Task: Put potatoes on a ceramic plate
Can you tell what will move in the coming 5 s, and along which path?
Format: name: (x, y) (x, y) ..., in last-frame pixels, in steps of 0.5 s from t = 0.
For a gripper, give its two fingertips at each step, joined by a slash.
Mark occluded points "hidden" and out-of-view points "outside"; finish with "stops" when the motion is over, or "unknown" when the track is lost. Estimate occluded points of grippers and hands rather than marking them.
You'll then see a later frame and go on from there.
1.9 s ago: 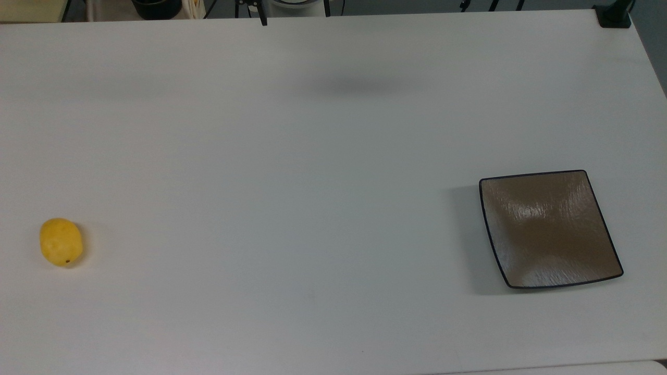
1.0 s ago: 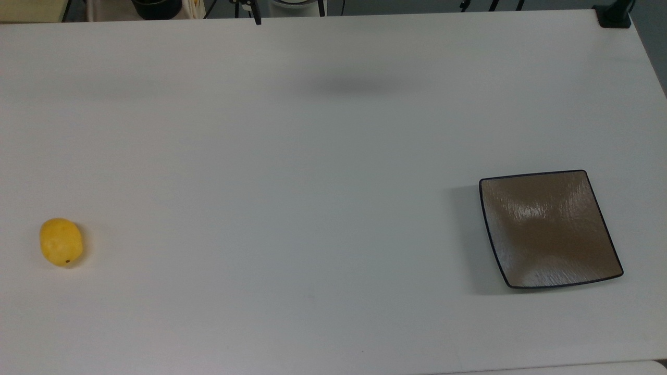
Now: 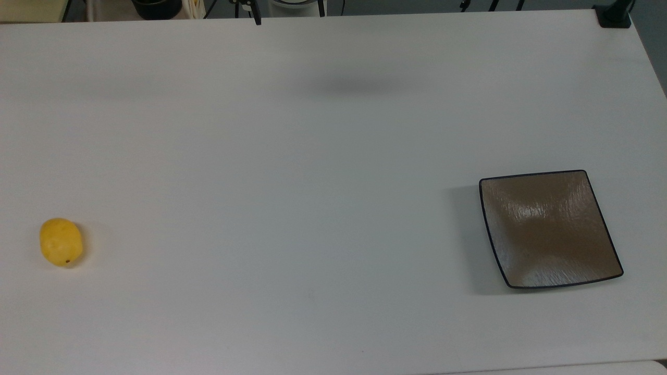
yellow potato: (61, 242) (61, 242) (61, 242) (61, 242) (61, 242) (61, 242) (61, 242) (61, 242) (61, 242) (54, 241) (34, 216)
gripper: (261, 22)/(319, 14) (251, 27)/(307, 18) (206, 27)/(261, 9) (141, 58)/(198, 41) (76, 101)/(136, 89) (40, 174)/(100, 167) (27, 222)/(84, 218) (27, 241)/(83, 239) (36, 247)/(86, 245) (41, 250)/(79, 248) (5, 228)/(48, 228)

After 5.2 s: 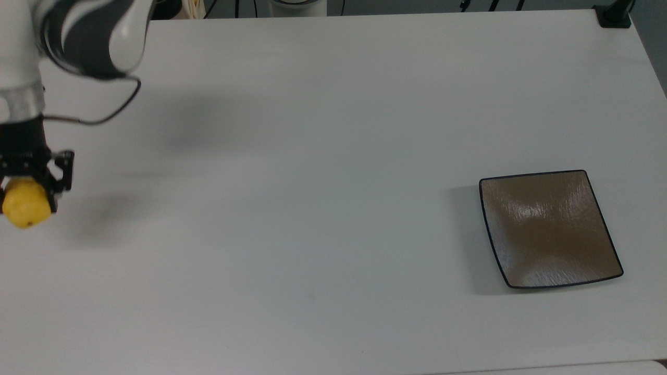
yellow potato: (26, 202) (93, 123) (195, 56) (319, 56) (410, 98) (493, 151) (534, 183) (549, 204) (557, 224) (546, 234) (546, 232)
gripper: (5, 212)/(50, 211) (68, 141)/(114, 136) (177, 72)/(221, 65) (302, 67)/(343, 63) (390, 105)/(429, 104) (473, 160)/(512, 160) (516, 194)/(556, 191) (531, 215)/(569, 209) (525, 218)/(567, 212) (515, 217)/(569, 210) (465, 166)/(521, 167)

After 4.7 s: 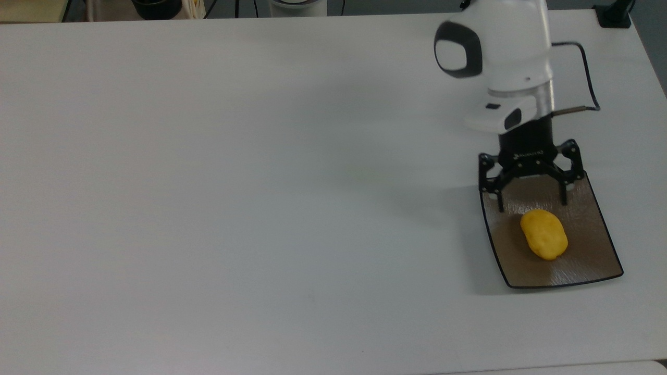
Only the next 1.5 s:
gripper: (505, 209)/(561, 202) (416, 110)/(470, 119) (320, 8)/(376, 18) outside

